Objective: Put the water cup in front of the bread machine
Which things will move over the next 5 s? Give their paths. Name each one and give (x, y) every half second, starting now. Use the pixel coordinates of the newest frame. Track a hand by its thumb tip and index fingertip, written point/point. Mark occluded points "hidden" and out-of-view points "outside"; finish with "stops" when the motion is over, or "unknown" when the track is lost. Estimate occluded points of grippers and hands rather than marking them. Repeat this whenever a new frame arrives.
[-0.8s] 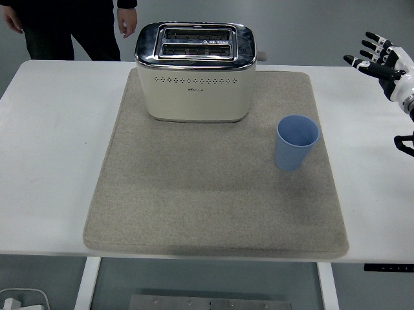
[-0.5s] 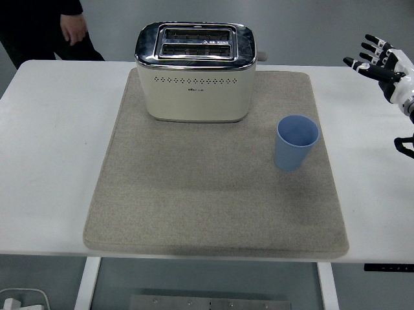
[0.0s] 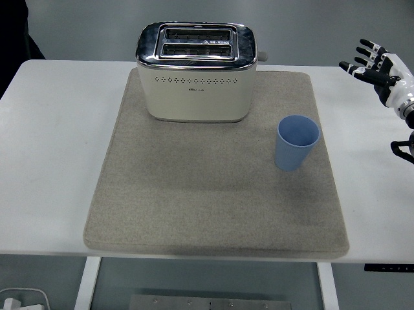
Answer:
blue plastic cup: (296, 142) (296, 142) (296, 142) (296, 142) (296, 142) (296, 142) (296, 142) (287, 140) (276, 133) (231, 129) (200, 128)
black and white robot hand: (340, 64)/(360, 41) (334, 64)/(353, 39) (338, 75)/(352, 45) (346, 115)/(352, 75) (331, 158)/(330, 113) (305, 163)/(307, 121) (287, 163)/(293, 124) (276, 154)/(282, 119) (265, 146)/(271, 111) (219, 141)/(227, 106) (188, 139)/(196, 106)

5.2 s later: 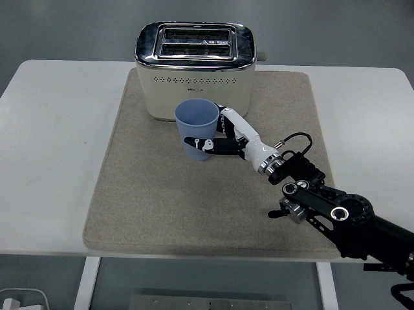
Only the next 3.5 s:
black and white robot hand: (184, 139)/(193, 107) (184, 140)/(192, 107) (183, 143)/(191, 101) (185, 143)/(193, 99) (203, 139)/(210, 94) (236, 124)/(244, 83) (270, 98)/(285, 64) (305, 72)/(326, 45)

